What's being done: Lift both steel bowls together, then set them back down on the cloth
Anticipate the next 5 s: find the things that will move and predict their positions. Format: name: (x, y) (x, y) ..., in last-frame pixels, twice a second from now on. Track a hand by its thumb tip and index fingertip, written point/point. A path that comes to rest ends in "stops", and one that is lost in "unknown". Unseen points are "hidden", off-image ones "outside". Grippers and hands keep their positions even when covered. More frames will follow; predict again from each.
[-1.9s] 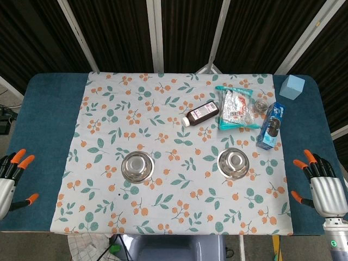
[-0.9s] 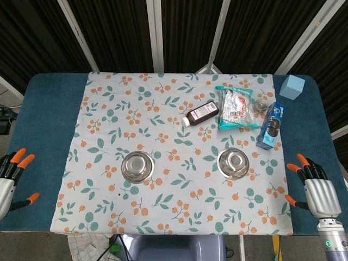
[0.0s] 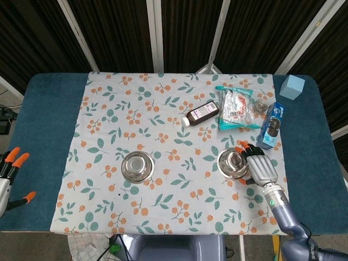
steel bowl: (138, 167) (138, 167) (138, 167) (138, 167) (138, 167) (138, 167) (138, 168) (137, 170) (136, 162) (143, 150) (150, 137)
steel bowl: (233, 163) (233, 163) (232, 164) (232, 164) (234, 162) (239, 159) (245, 155) (247, 154) (249, 150) (240, 139) (223, 128)
left robot hand: (35, 192)/(29, 154) (35, 192)/(28, 153) (39, 192)/(34, 154) (61, 190)/(63, 153) (94, 187)/(105, 151) (121, 186)/(136, 153) (134, 186)/(151, 155) (134, 185)/(149, 157) (134, 177)/(147, 150) (145, 167)/(151, 136) (153, 155)/(154, 121)
right robot hand: (239, 180)/(235, 148) (230, 178)/(228, 148) (229, 178)/(227, 149) (228, 177)/(226, 149) (231, 176)/(228, 147) (237, 173)/(234, 144) (242, 170)/(240, 140) (244, 168)/(243, 138) (245, 165)/(245, 134) (235, 153)/(238, 122) (222, 141)/(219, 109)

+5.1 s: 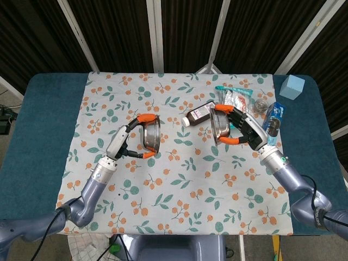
steel bowl: (152, 134) (164, 137) (175, 145) (176, 146) (174, 147) (178, 149) (174, 147) (177, 148) (165, 142) (149, 138) (132, 146)
steel bowl: (220, 126) (204, 132) (195, 137) (193, 138) (194, 138) (192, 142) (196, 140) (196, 143) (208, 136) (221, 138) (227, 145)
left robot hand: (154, 153)/(155, 117) (167, 157)/(166, 120) (179, 165)/(179, 128) (179, 167)/(180, 131) (178, 167)/(178, 132) (182, 169)/(182, 134) (178, 167)/(179, 133) (180, 169)/(182, 135) (166, 161)/(169, 129) (150, 154)/(158, 126) (133, 162)/(141, 134)
right robot hand: (220, 139)/(215, 107) (205, 145)/(198, 114) (196, 152)/(188, 120) (195, 153)/(187, 120) (197, 153)/(189, 119) (195, 156)/(187, 123) (200, 154)/(192, 120) (199, 157)/(190, 124) (212, 151)/(204, 117) (222, 153)/(214, 122) (228, 159)/(218, 131)

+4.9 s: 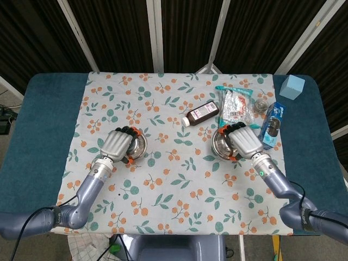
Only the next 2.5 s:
steel bowl: (131, 145) (136, 151) (141, 152) stops
steel bowl: (228, 144) (222, 150) (222, 152) (220, 152) stops
left robot hand: (133, 161)/(140, 133) (136, 166)/(145, 139) (145, 166)/(158, 134) (135, 161)/(147, 127) (104, 162)/(112, 125) (67, 167)/(71, 128)
right robot hand: (229, 158)/(219, 130) (223, 163)/(214, 137) (223, 165)/(217, 132) (227, 157)/(221, 122) (244, 156)/(243, 118) (266, 161)/(270, 121)

